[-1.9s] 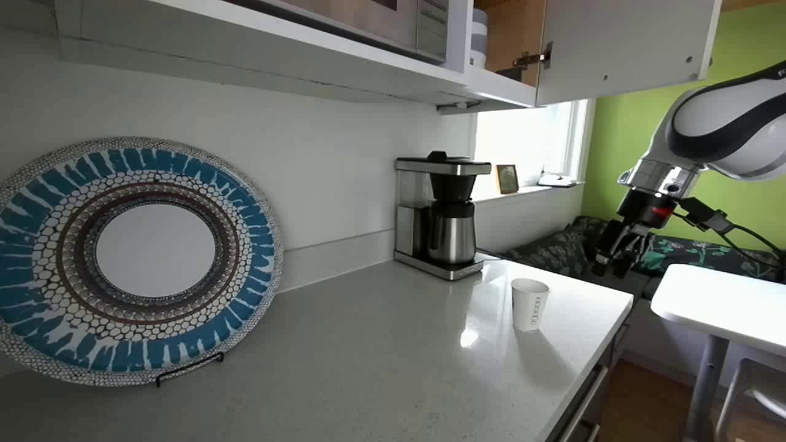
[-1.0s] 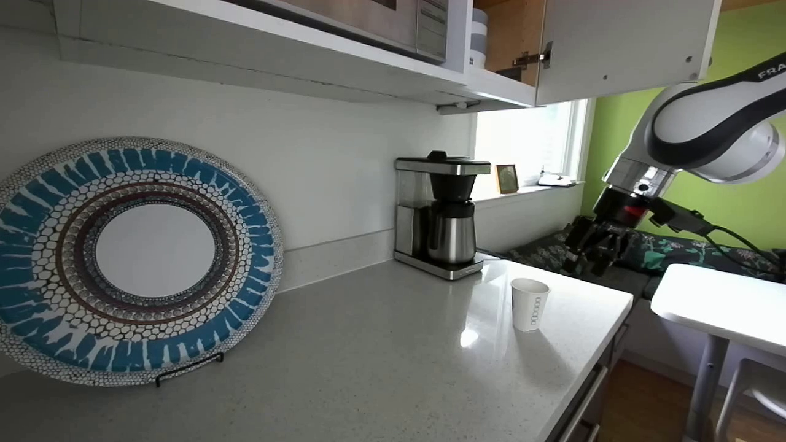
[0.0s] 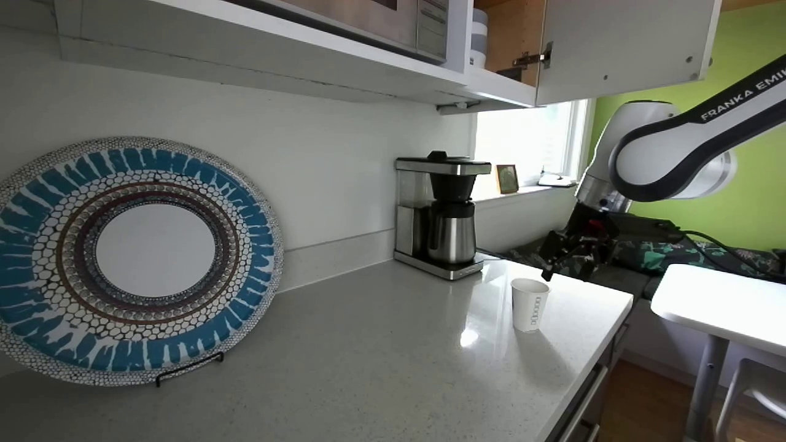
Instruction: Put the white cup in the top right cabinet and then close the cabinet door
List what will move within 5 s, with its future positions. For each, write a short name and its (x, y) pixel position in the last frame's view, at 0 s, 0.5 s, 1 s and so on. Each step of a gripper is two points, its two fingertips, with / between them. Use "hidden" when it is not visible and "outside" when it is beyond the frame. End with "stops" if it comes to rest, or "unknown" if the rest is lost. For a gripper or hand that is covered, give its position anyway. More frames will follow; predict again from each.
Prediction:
white paper cup: (529, 304) (529, 304) (528, 304) (522, 290) (515, 245) (510, 197) (510, 165) (512, 126) (510, 82) (514, 43) (511, 33)
gripper: (580, 280)/(547, 281) (569, 293)/(534, 292) (552, 301)/(538, 300) (539, 288)/(538, 288) (529, 240)/(528, 240) (529, 175)/(528, 175) (529, 173)/(527, 173) (533, 118)/(531, 118) (527, 76)/(526, 75) (533, 40)/(532, 39) (532, 31)/(531, 30)

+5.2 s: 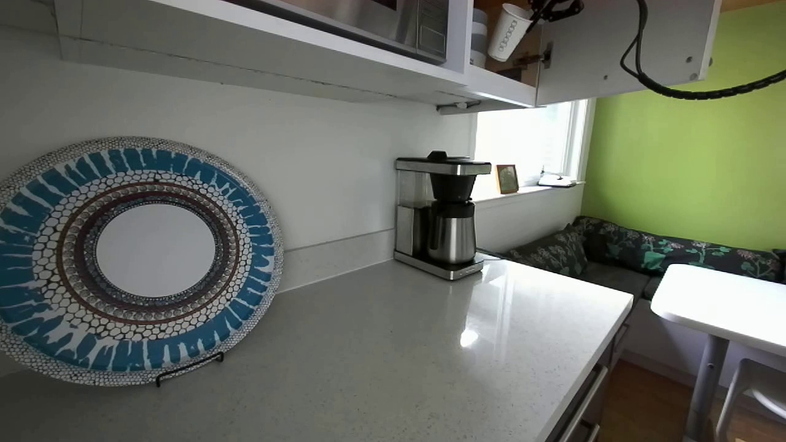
white paper cup: (508, 32) (502, 38) (491, 42) (492, 45) (495, 48) stops
gripper: (528, 31)/(527, 30) (520, 36)/(519, 36) (509, 39)/(508, 39) (509, 41)/(508, 40) (514, 45)/(513, 44) (511, 54)/(499, 47) (510, 51)/(484, 33) (507, 35)/(481, 12) (515, 19)/outside (524, 5)/outside outside

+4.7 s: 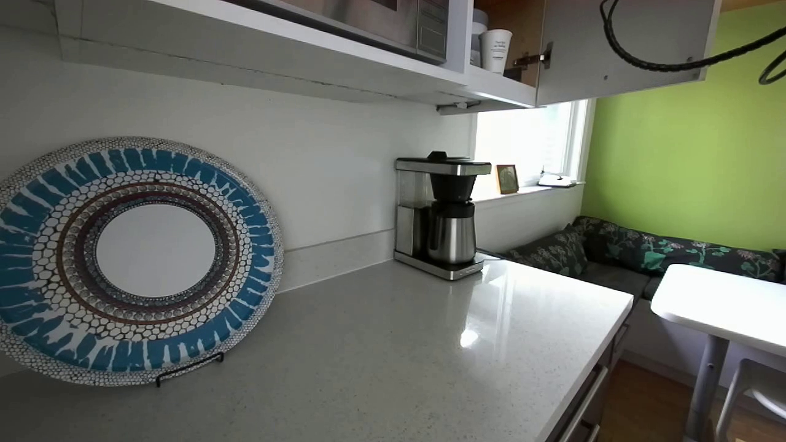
gripper: outside outside outside outside (599, 19)/(556, 6) (627, 16)/(583, 3) (633, 9)/outside outside outside outside outside

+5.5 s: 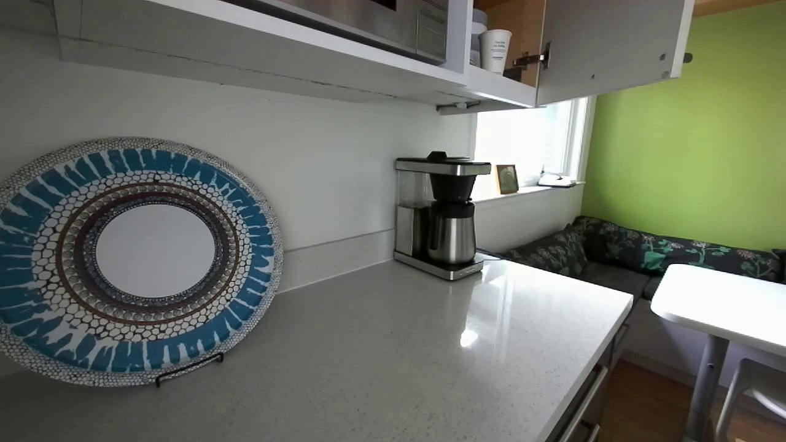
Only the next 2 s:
white cabinet door: (614, 43) (580, 44) (545, 45) (515, 48) (510, 48)

